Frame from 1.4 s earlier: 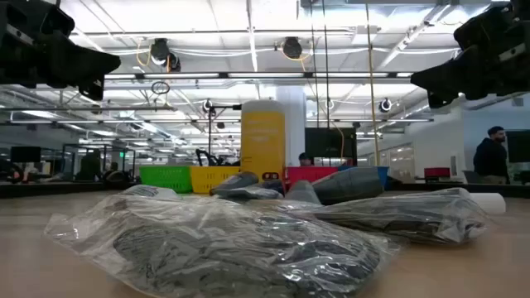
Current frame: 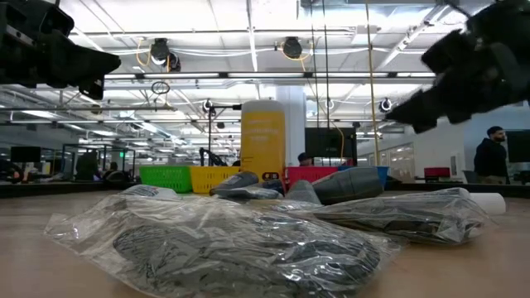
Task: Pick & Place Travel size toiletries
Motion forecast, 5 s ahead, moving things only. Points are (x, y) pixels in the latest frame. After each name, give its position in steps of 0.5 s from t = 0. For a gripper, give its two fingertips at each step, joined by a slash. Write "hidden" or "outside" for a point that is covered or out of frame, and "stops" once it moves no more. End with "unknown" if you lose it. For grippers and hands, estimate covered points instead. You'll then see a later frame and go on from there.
gray travel bottle: (346, 185) (346, 185) (346, 185) (354, 173) (367, 152) hidden hidden hidden hidden hidden hidden
robot's left gripper: (121, 61)/(119, 60) (121, 62)/(119, 61) (121, 62)/(119, 61) (121, 62)/(119, 61) (121, 62)/(119, 61) (121, 62)/(119, 61) (121, 62)/(119, 61) (121, 47)/(119, 46) (139, 45)/(138, 44) (193, 73)/(193, 72) (247, 121)/(247, 121)
robot's right gripper: (392, 103)/(384, 110) (335, 148)/(328, 147) (347, 185)/(341, 179) (342, 153)/(344, 151) (366, 131)/(378, 132) (349, 150)/(363, 151) (349, 161)/(366, 163) (325, 126)/(340, 129) (336, 121)/(337, 123) (347, 161)/(344, 156) (340, 156)/(320, 157)

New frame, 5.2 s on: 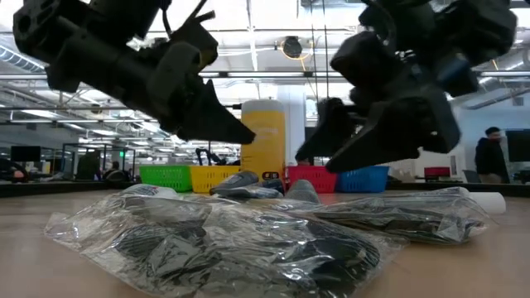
dark blue-gray toiletry tube: (302, 195) (302, 195) (302, 195) (305, 195) (306, 194) (302, 192) (296, 190) (292, 185) (316, 148) (312, 150) (306, 157)
round black brush in plastic wrap: (190, 207) (182, 208) (173, 210) stops
black eye mask in plastic bag: (232, 248) (220, 252) (208, 255) (203, 257) stops
toothpaste tube with white cap: (247, 195) (244, 195) (241, 196) (239, 196) (237, 196) (234, 196) (229, 195) (215, 196) (200, 197) stops
white printed tube: (149, 195) (141, 195) (134, 195) stops
white-capped tube: (462, 204) (466, 202) (469, 200) (456, 199) (441, 199) stops
robot's right gripper: (331, 167)/(304, 157) (339, 212)/(306, 198) (354, 201)/(344, 197) (334, 149)/(334, 149) (334, 111)/(306, 134) (306, 158)/(310, 154) (310, 202)/(319, 193) (314, 206)/(318, 200) (332, 130)/(338, 130) (316, 143)/(323, 146) (304, 157)/(311, 161)

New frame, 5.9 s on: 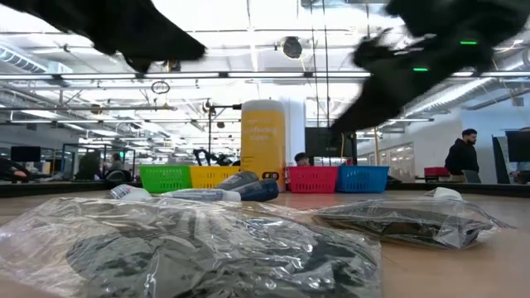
round black brush in plastic wrap: (170, 210) (170, 210) (170, 210) (170, 210) (170, 210) (170, 210) (172, 209) (186, 164) (204, 109) (224, 105) (245, 114)
toothpaste tube with white cap: (200, 197) (200, 197) (200, 197) (207, 196) (210, 196) (210, 196) (223, 197) (230, 197) (234, 197) stops
robot's left gripper: (205, 50)/(204, 49) (188, 86)/(187, 84) (165, 185)/(181, 182) (179, 203)/(184, 202) (183, 142)/(183, 141) (165, 158)/(160, 158) (173, 200)/(154, 217) (168, 200)/(167, 200) (196, 70)/(196, 70) (232, 60)/(232, 59) (245, 61)/(245, 61)
robot's right gripper: (337, 127)/(339, 130) (391, 150)/(381, 150) (388, 153)/(379, 152) (388, 154)/(379, 153) (389, 154)/(379, 153) (389, 154)/(379, 153) (388, 154)/(379, 153) (387, 154)/(378, 154) (394, 156)/(380, 155) (330, 131)/(317, 129) (302, 118)/(293, 116)

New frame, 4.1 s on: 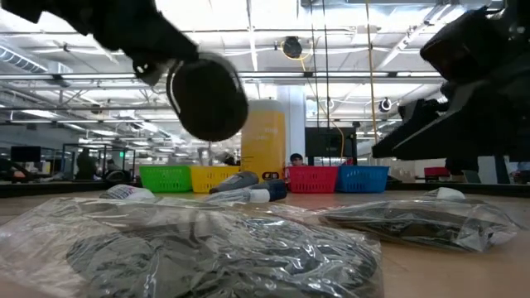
round black brush in plastic wrap: (208, 98) (228, 107) (249, 116) (259, 121) (260, 122) (260, 124) (264, 111) (263, 120) (311, 64) (324, 45) (324, 50)
robot's left gripper: (200, 48)/(200, 48) (240, 57)/(240, 57) (245, 62)/(245, 61) (245, 61)/(245, 60) (251, 68)/(251, 67) (252, 65)/(252, 64) (256, 53)/(256, 52) (261, 19)/(257, 3) (192, 66)/(194, 58) (264, 58)/(262, 44) (289, 39)/(292, 10)
robot's right gripper: (397, 150)/(378, 150) (319, 133)/(306, 131) (318, 114)/(304, 113) (323, 101)/(305, 104) (313, 113)/(296, 118) (319, 87)/(301, 108) (292, 96)/(284, 108) (288, 113)/(288, 115) (332, 59)/(331, 62) (343, 46)/(341, 49) (343, 51)/(341, 54)

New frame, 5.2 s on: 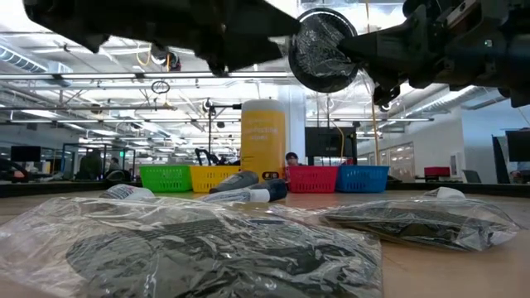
round black brush in plastic wrap: (324, 50) (323, 57) (306, 67) (254, 85) (201, 116) (194, 135) (213, 148) hidden hidden hidden hidden
robot's left gripper: (293, 51)/(304, 28) (320, 50)/(327, 40) (317, 64)/(318, 63) (252, 74)/(252, 74) (200, 115)/(200, 115) (193, 136)/(194, 136) (218, 140)/(219, 139) (216, 157)/(224, 152) (216, 103)/(222, 95) (221, 82)/(222, 75) (237, 101)/(236, 96)
robot's right gripper: (342, 51)/(341, 54) (343, 51)/(340, 55) (345, 65)/(340, 73) (357, 90)/(345, 104) (382, 132)/(367, 142) (381, 131)/(366, 141) (374, 132)/(361, 142) (375, 132)/(362, 142) (375, 133)/(362, 142) (374, 130)/(361, 140) (375, 129)/(360, 138)

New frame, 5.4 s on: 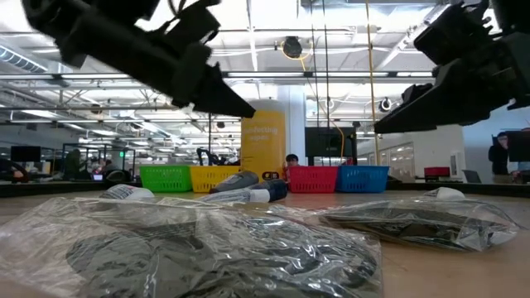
gray travel bottle: (235, 184) (235, 184) (235, 184) (243, 184) (271, 171) (302, 148) (307, 145) (312, 151) (333, 130) (355, 125) (364, 137)
navy deodorant stick: (264, 191) (264, 191) (264, 191) (264, 191) (270, 193) (280, 195) stops
robot's left gripper: (250, 112)/(256, 112) (210, 137)/(232, 137) (217, 160)/(244, 161) (235, 192)/(259, 194) (277, 191)/(287, 191) (317, 161)/(326, 152) (321, 158)/(330, 142) (323, 156)/(332, 138) (298, 104)/(310, 79) (272, 110)/(297, 109) (294, 135)/(324, 141)
robot's right gripper: (390, 120)/(379, 125) (437, 109)/(426, 117) (427, 128)/(423, 133) (427, 109)/(419, 119) (417, 116)/(410, 122) (365, 124)/(343, 109) (332, 164)/(311, 123) (328, 158)/(314, 130) (347, 143)/(338, 122) (362, 101)/(374, 98) (365, 141)/(378, 139)

